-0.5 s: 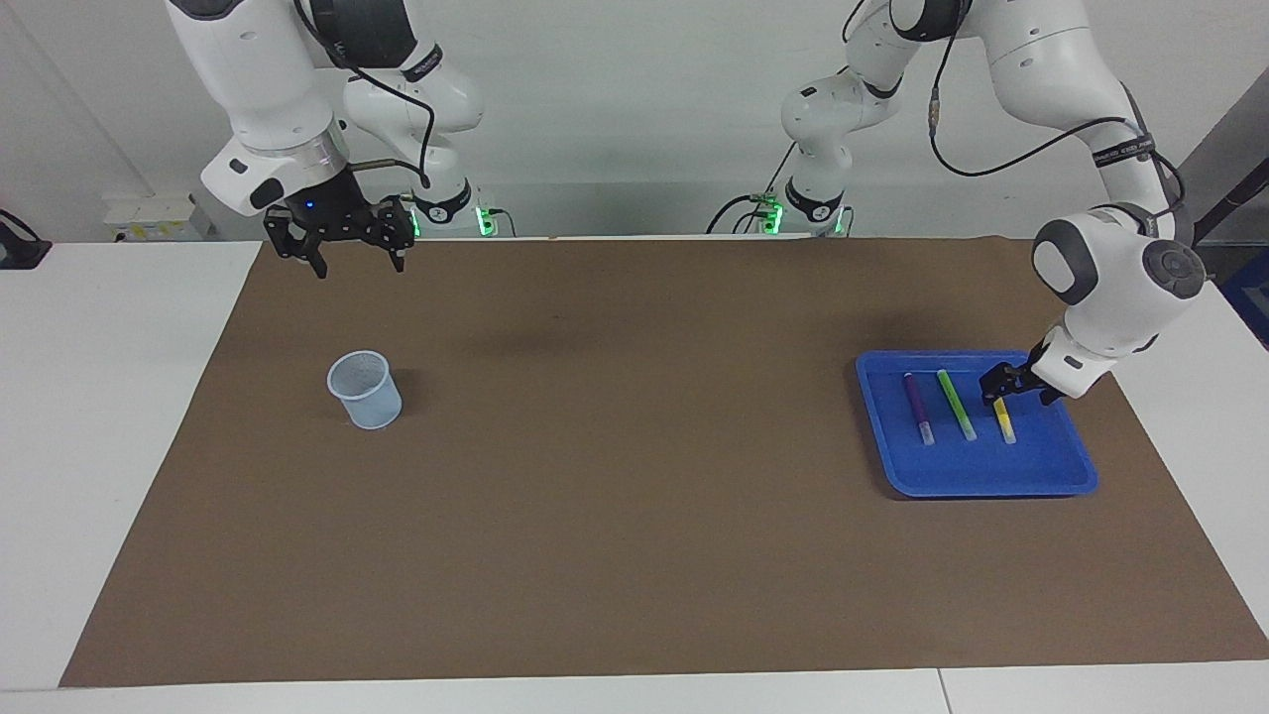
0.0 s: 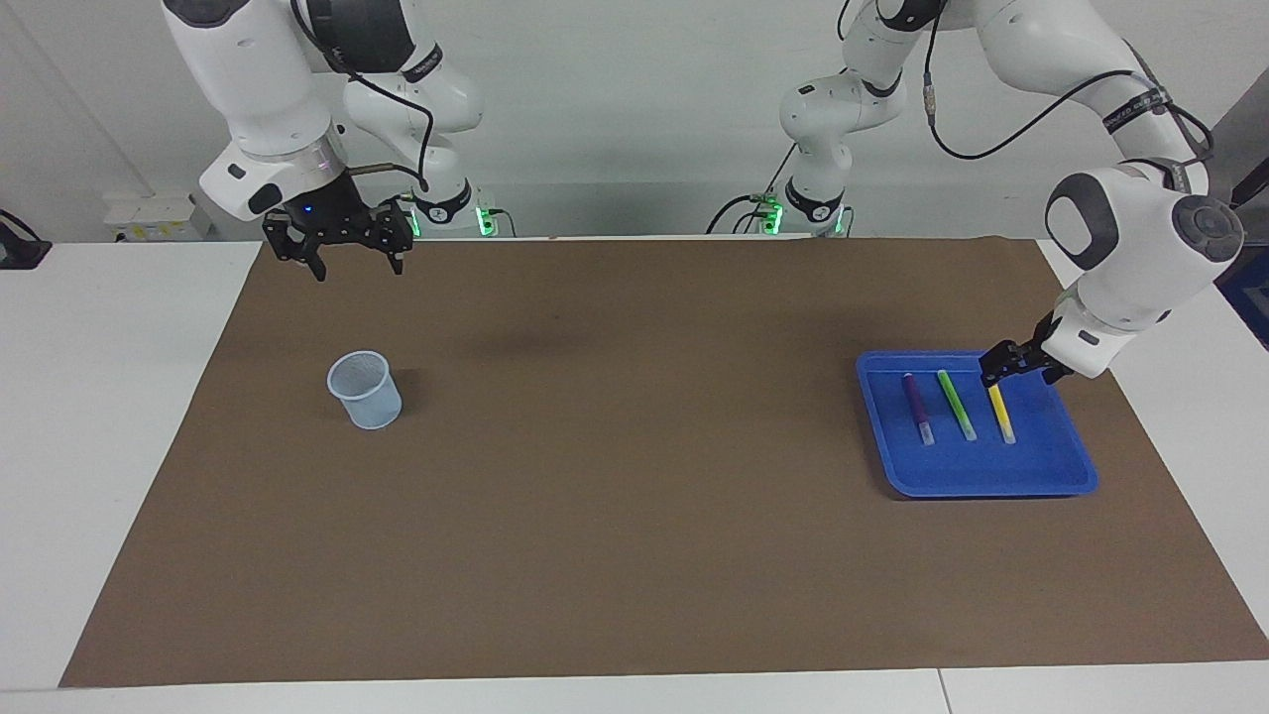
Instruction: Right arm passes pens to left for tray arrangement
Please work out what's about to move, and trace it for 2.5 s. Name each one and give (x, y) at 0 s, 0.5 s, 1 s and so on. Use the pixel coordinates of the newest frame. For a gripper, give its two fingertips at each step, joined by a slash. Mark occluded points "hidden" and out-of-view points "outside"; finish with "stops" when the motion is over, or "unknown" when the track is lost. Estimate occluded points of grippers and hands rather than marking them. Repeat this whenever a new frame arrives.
robot's left gripper: (990, 382)/(1047, 379) (969, 361)/(1026, 355) (956, 329)/(1018, 322) (950, 286)/(1013, 281) (936, 251)/(1000, 246) (934, 256)/(998, 251)

